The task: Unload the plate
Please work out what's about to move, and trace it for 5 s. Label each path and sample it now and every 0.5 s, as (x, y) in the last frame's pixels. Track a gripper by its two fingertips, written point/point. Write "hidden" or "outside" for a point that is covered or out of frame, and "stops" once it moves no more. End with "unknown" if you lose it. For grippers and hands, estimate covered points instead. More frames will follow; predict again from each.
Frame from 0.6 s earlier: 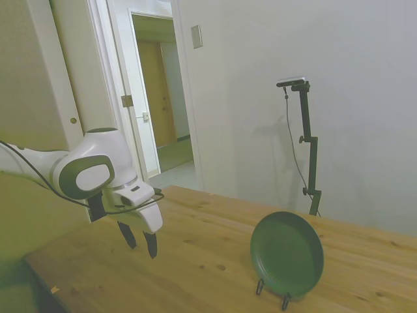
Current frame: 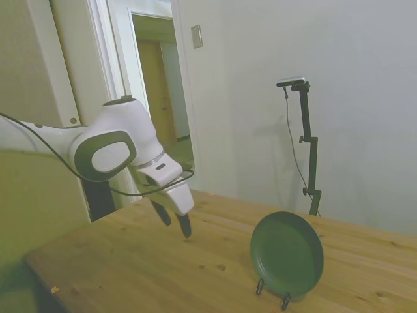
green plate: (287, 254) (287, 254) (287, 254) (287, 254) (287, 254) (287, 254) (290, 253) (295, 251) (300, 248) (300, 241) (283, 219)
black wire plate stand: (283, 269) (283, 269) (283, 269) (283, 269) (283, 269) (283, 269) (285, 269) (289, 268) (292, 267) stops
gripper: (188, 235)/(170, 224) (255, 222)/(235, 211) (265, 209)/(246, 198) (286, 207)/(268, 194) (290, 216)/(273, 201) (294, 222)/(277, 206) (289, 225)/(272, 209) (285, 222)/(274, 211) (282, 218)/(278, 214) (280, 213)/(280, 213) (265, 188)/(265, 188)

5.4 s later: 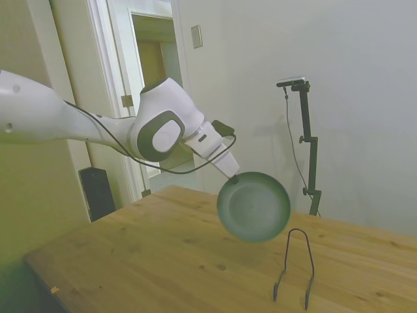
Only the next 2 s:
green plate: (253, 207) (243, 226) (232, 245) (231, 251) (232, 254)
gripper: (236, 181)/(236, 181) (218, 207)/(218, 207) (217, 231)/(217, 231) (218, 233)/(218, 233) (220, 232)/(218, 229)

